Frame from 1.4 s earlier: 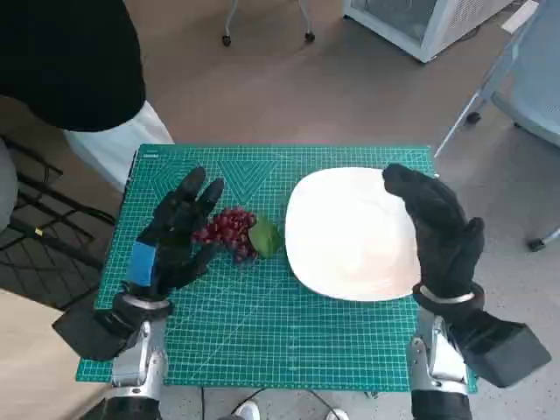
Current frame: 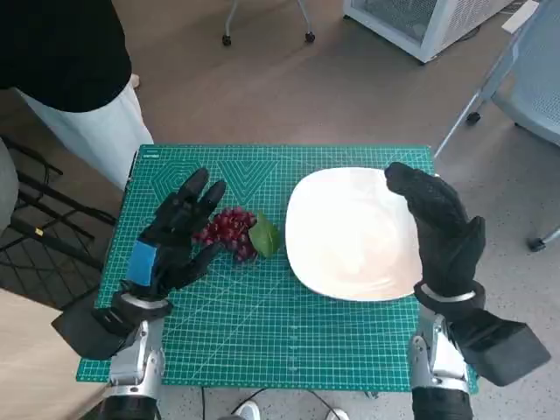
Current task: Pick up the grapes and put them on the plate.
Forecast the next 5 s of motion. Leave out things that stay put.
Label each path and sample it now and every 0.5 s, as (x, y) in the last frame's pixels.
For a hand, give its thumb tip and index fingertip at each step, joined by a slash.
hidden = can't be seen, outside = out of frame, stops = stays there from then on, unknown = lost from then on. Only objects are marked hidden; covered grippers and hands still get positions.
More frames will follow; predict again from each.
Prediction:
left robot hand: (218, 245)/(222, 182) (224, 246)/(221, 178) (230, 246)/(219, 173) (234, 250)/(222, 172) (233, 257)/(233, 175) (233, 264)/(244, 177) (237, 258)/(247, 184) (234, 249)/(242, 195) (233, 246)/(242, 198) (233, 245)/(245, 198) (234, 243)/(247, 201)

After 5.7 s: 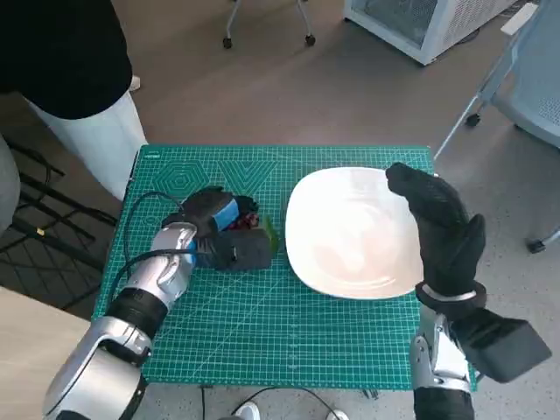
bunch of red grapes with green leaf: (235, 234) (234, 234) (234, 234) (232, 235) (227, 228) (220, 211) (223, 203) (254, 200) (286, 198) (330, 193) (361, 196)
left robot hand: (235, 240)/(256, 209) (233, 239)/(254, 212) (233, 239)/(252, 213) (231, 239)/(250, 214) (225, 235)/(243, 207) (218, 224)/(235, 186) (217, 219)/(236, 178) (245, 216)/(267, 175) (273, 214)/(297, 172) (313, 207)/(341, 166) (347, 209)/(381, 169)
right robot hand: (479, 216)/(390, 170) (479, 216)/(390, 169) (478, 215)/(390, 168) (477, 214)/(390, 168) (476, 213)/(389, 167) (479, 211)/(390, 164) (479, 210)/(390, 163) (483, 210)/(394, 162) (488, 210)/(398, 161) (498, 210)/(406, 160) (516, 215)/(422, 162)

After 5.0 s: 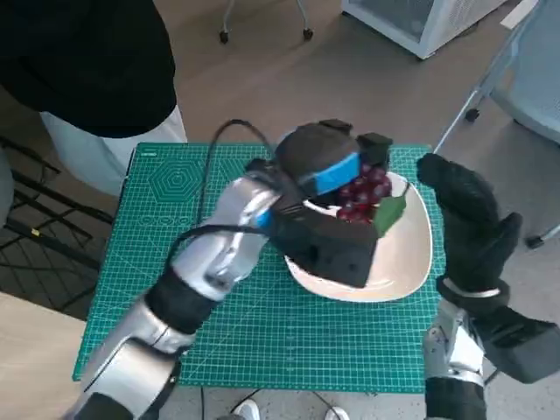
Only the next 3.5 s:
bunch of red grapes with green leaf: (361, 196) (372, 204) (369, 210) (361, 230) (351, 252) stops
left robot hand: (347, 209)/(381, 169) (362, 217)/(396, 179) (360, 221)/(391, 185) (360, 228)/(395, 180) (355, 223)/(388, 156) (317, 207)/(332, 131) (238, 196)/(235, 129) (213, 213)/(207, 145)
right robot hand: (516, 215)/(422, 162) (522, 220)/(428, 163) (520, 220)/(427, 163) (515, 220)/(424, 163) (513, 219)/(421, 162) (511, 218)/(419, 161) (507, 217)/(416, 160) (498, 216)/(408, 160)

